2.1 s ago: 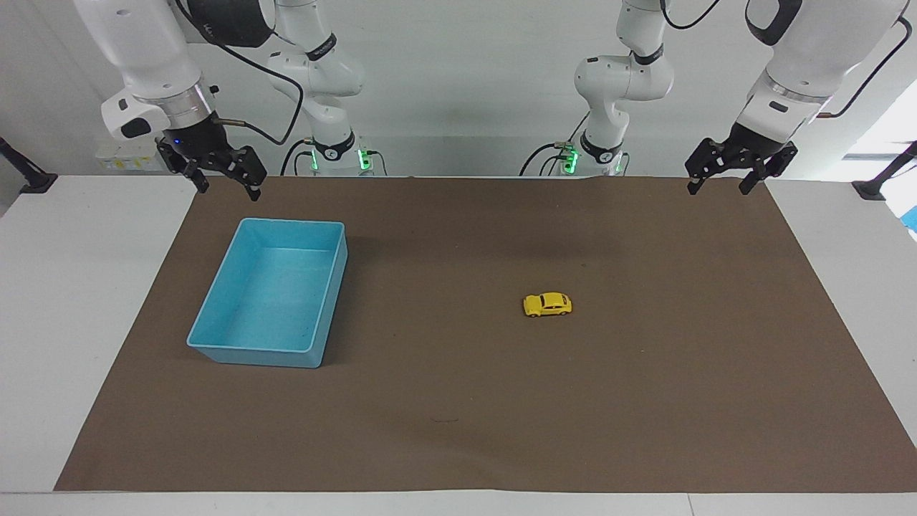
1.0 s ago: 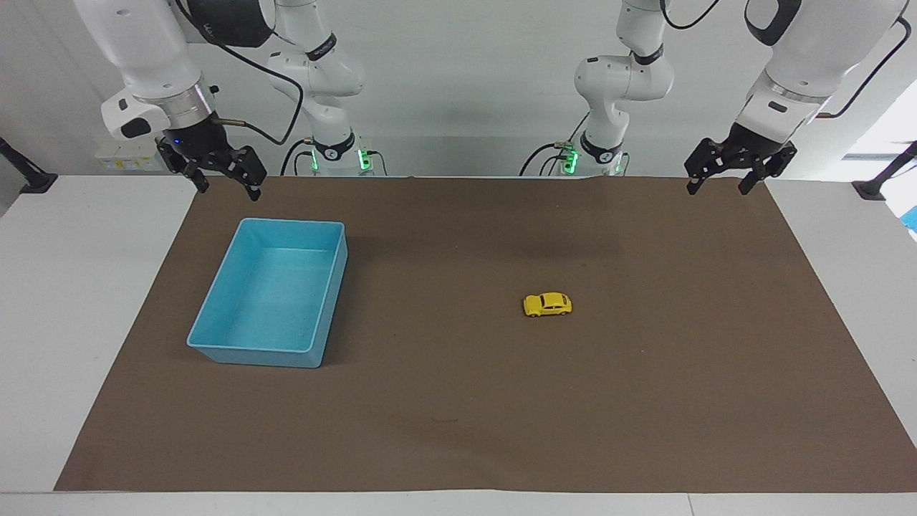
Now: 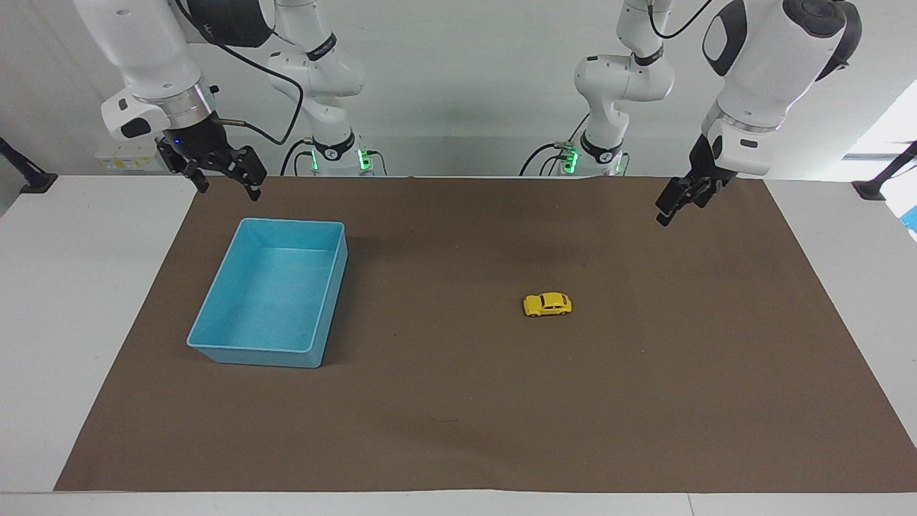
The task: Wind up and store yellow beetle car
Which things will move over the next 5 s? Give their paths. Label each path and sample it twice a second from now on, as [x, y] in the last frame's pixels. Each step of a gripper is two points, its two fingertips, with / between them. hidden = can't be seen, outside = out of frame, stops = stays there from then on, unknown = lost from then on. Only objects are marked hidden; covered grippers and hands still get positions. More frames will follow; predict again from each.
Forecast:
yellow beetle toy car: [547, 304] [547, 304] [547, 304] [547, 304] [546, 303] [545, 300] [550, 298] [582, 300] [601, 301] [540, 307] [419, 319]
robot's left gripper: [664, 222]/[698, 205] [651, 240]/[661, 209] [630, 272]/[618, 235] [559, 305]/[550, 270] [551, 311]/[540, 279] [545, 307]/[541, 291] [552, 307]/[548, 291] [586, 309]/[581, 293] [611, 312]/[605, 295] [629, 328]/[614, 295] [638, 333]/[621, 299]

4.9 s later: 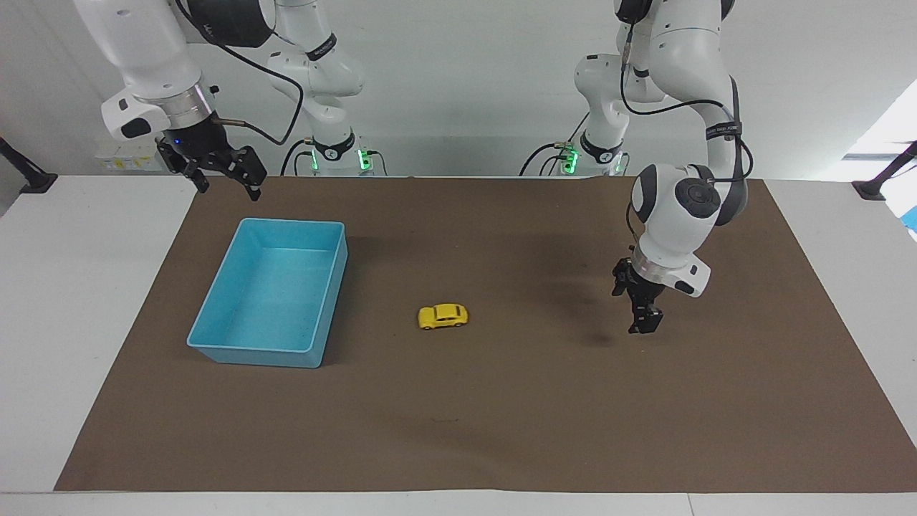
yellow beetle toy car: [443, 315] [364, 327] [364, 327] [364, 327] [364, 327] [364, 327] [364, 327] [364, 327] [364, 327] [362, 327] [361, 311]
robot's left gripper: [635, 331]/[619, 297] [649, 335]/[629, 300] [662, 320]/[647, 285] [659, 307]/[660, 275] [665, 286]/[684, 261] [669, 267]/[700, 249] [673, 247]/[717, 243] [683, 236]/[731, 233] [684, 225]/[732, 224] [691, 186]/[739, 185] [686, 181]/[734, 179]
robot's right gripper: [207, 189]/[255, 196] [212, 190]/[260, 197] [240, 204]/[285, 214] [276, 214]/[312, 233] [323, 226]/[346, 255] [342, 251]/[353, 285] [359, 281]/[361, 317] [363, 304]/[362, 339] [364, 312]/[364, 337] [363, 318]/[363, 335] [362, 306]/[362, 323]

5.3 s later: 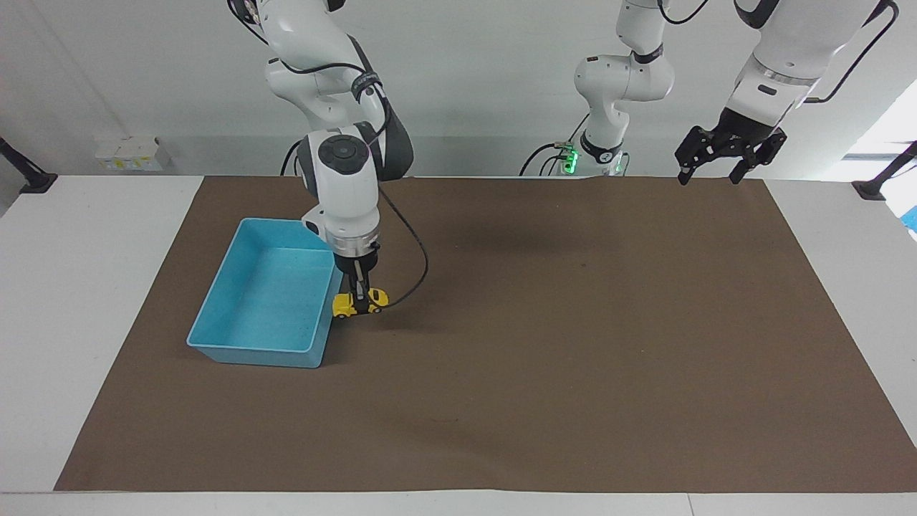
yellow beetle toy car: [360, 302] [351, 276] [325, 257] [288, 258] [277, 269] [275, 280] [291, 283] stops
robot's right gripper: [360, 292]/[362, 309] [354, 264]/[362, 279] [317, 242]/[331, 254] [283, 244]/[302, 251] [265, 263]/[285, 266] [267, 274]/[286, 274] [282, 278]/[303, 277] [262, 271]/[301, 270] [228, 255]/[271, 257] [207, 228]/[251, 237] [220, 198]/[266, 210]

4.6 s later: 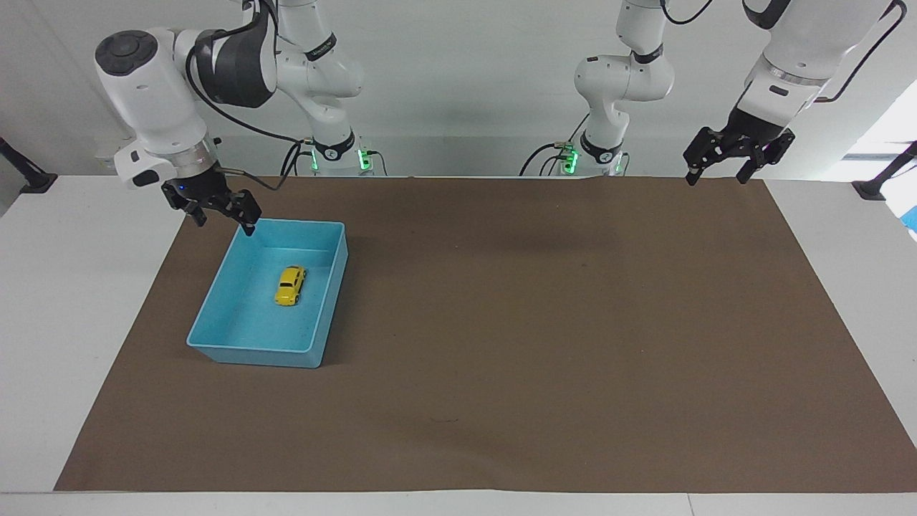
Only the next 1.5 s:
robot's right gripper: [204, 223]/[249, 232] [229, 196]/[275, 208] [220, 180]/[270, 189] [216, 168]/[267, 175]

